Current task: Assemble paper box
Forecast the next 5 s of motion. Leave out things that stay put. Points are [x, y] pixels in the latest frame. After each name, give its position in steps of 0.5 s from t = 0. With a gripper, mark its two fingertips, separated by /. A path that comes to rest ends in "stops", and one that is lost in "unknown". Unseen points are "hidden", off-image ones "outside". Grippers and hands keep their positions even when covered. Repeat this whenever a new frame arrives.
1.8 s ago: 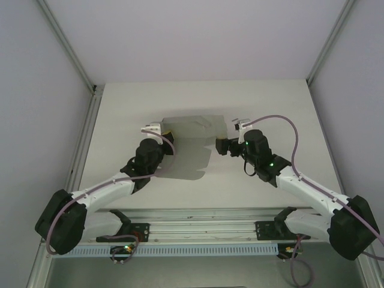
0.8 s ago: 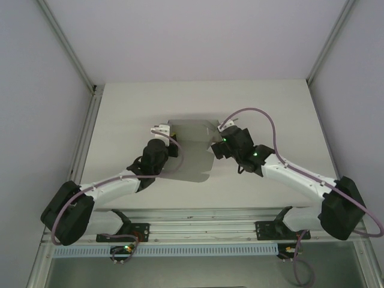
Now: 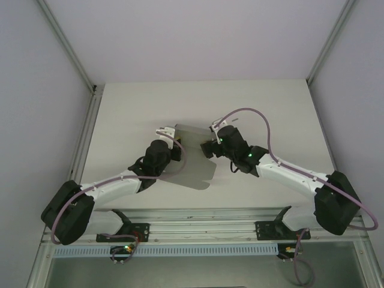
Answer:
grey paper box: [190, 153] [189, 150] [188, 148] [187, 147] [185, 147] stops
robot's left gripper: [177, 136]/[178, 136] [171, 134]/[171, 134] [172, 133]/[172, 133] [169, 133]/[170, 133] [170, 133]/[170, 133] [167, 133]/[168, 133] [168, 133]/[169, 133] [169, 134]/[170, 134] [170, 133]/[171, 133] [171, 133]/[171, 133] [168, 135]/[169, 135]
robot's right gripper: [205, 142]/[225, 132] [215, 134]/[238, 126] [218, 136]/[227, 132] [215, 130]/[216, 130] [206, 138]/[208, 138] [190, 140]/[196, 137] [194, 139]/[211, 129] [250, 124]/[272, 123] [214, 140]/[224, 136] [197, 144]/[206, 138] [194, 141]/[205, 136]

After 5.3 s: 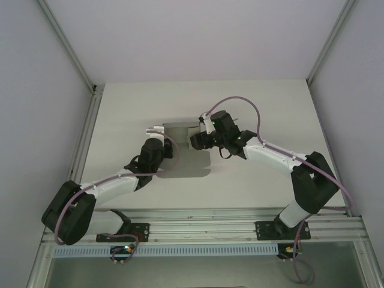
grey paper box: [184, 148] [185, 148] [190, 146] [198, 145] [201, 144] [199, 146] [197, 147] [196, 149] [190, 154] [191, 157] [197, 159]
robot's left gripper: [166, 135]/[167, 135] [168, 134]/[168, 134] [171, 134]/[171, 134] [177, 134]/[178, 134] [180, 132]/[180, 132] [180, 135]/[180, 135] [180, 132]/[181, 132] [180, 131]/[181, 132] [175, 130]/[176, 131] [188, 153]/[188, 153] [194, 160]/[194, 161]
robot's right gripper: [191, 139]/[203, 134] [190, 140]/[202, 134] [199, 134]/[204, 132] [214, 129]/[215, 129] [218, 125]/[219, 124] [214, 131]/[217, 130] [210, 128]/[230, 119] [226, 132]/[249, 128] [235, 142]/[258, 140] [239, 149]/[262, 147] [242, 151]/[265, 149]

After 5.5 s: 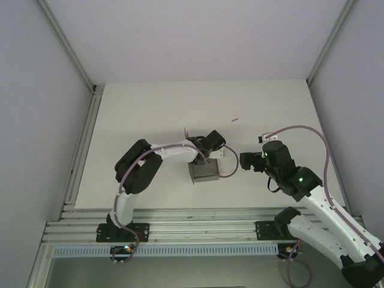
grey paper box: [203, 160] [202, 160] [197, 161] [196, 159] [197, 151] [197, 143] [198, 146] [199, 145] [198, 146] [198, 146] [200, 142]
robot's left gripper: [202, 149]/[202, 150] [201, 140]/[203, 150] [202, 129]/[208, 151] [154, 105]/[177, 117] [117, 137]/[143, 137] [122, 138]/[147, 137] [136, 135]/[159, 137] [158, 130]/[175, 140] [171, 126]/[179, 135] [177, 133]/[180, 135] [181, 133]/[181, 133]
robot's right gripper: [244, 153]/[268, 151] [245, 154]/[269, 152] [246, 154]/[269, 152] [214, 149]/[230, 141] [196, 149]/[202, 144] [212, 148]/[214, 147] [214, 157]/[220, 157] [216, 136]/[235, 127] [209, 128]/[219, 115] [214, 132]/[217, 129] [217, 130]/[217, 130]

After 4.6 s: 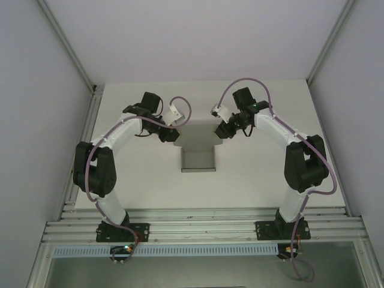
grey paper box: [198, 146] [201, 140] [203, 135] [203, 135] [203, 135] [204, 138] [202, 137] [205, 135] [207, 135] [207, 136] [206, 141]
robot's left gripper: [178, 133]/[180, 135] [182, 130]/[183, 130] [186, 117]/[186, 117] [188, 121]/[188, 121] [189, 124]/[189, 124] [191, 148]/[192, 148] [179, 148]/[194, 150] [163, 120]/[182, 118] [192, 126]/[202, 126] [198, 128]/[203, 128] [194, 134]/[198, 133]
robot's right gripper: [215, 133]/[217, 130] [218, 126]/[219, 126] [219, 117]/[219, 117] [219, 119]/[219, 119] [218, 124]/[219, 124] [220, 132]/[221, 132] [219, 139]/[219, 139] [218, 150]/[218, 150] [217, 152]/[217, 152] [211, 155]/[230, 150] [219, 138]/[236, 142]

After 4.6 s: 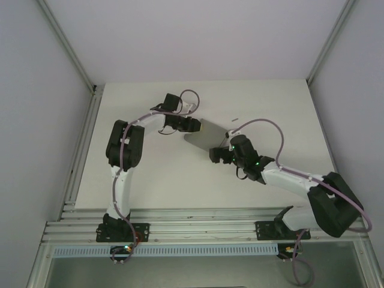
grey paper box: [208, 136] [205, 142] [203, 140] [203, 140] [203, 142] [201, 142] [202, 142] [204, 143] [205, 144] [202, 147] [202, 147]
robot's left gripper: [198, 128]/[203, 128] [193, 134]/[197, 133] [192, 134]/[196, 133] [191, 134]/[195, 133] [191, 135]/[195, 134] [188, 136]/[190, 135] [186, 135]/[189, 134] [169, 115]/[185, 120] [190, 143]/[194, 168] [193, 136]/[196, 159] [194, 132]/[197, 156]
robot's right gripper: [213, 149]/[232, 146] [217, 139]/[233, 144] [214, 149]/[227, 157] [217, 148]/[220, 149] [218, 143]/[224, 145] [210, 140]/[220, 145] [210, 136]/[214, 139] [211, 129]/[215, 133] [218, 140]/[221, 146] [218, 145]/[220, 151] [217, 144]/[219, 150]

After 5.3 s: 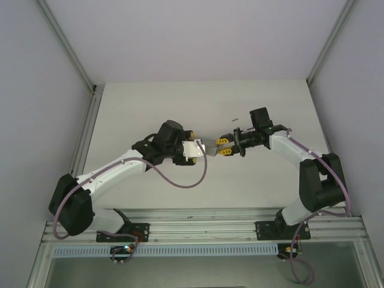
grey paper box: [202, 147] [203, 148] [198, 156] [194, 161] [194, 162] [194, 160] [195, 159] stops
robot's left gripper: [194, 136]/[196, 155] [194, 139]/[195, 151] [189, 151]/[190, 161] [188, 158]/[189, 167] [187, 158]/[188, 167] [187, 156]/[189, 165] [190, 153]/[192, 163] stops
robot's right gripper: [216, 144]/[218, 150] [217, 141]/[221, 155] [232, 133]/[247, 131] [213, 145]/[220, 136] [211, 152]/[214, 148] [210, 151]/[211, 150] [212, 149]/[212, 149] [212, 147]/[212, 147] [212, 150]/[212, 150] [206, 155]/[219, 151] [217, 145]/[227, 140]

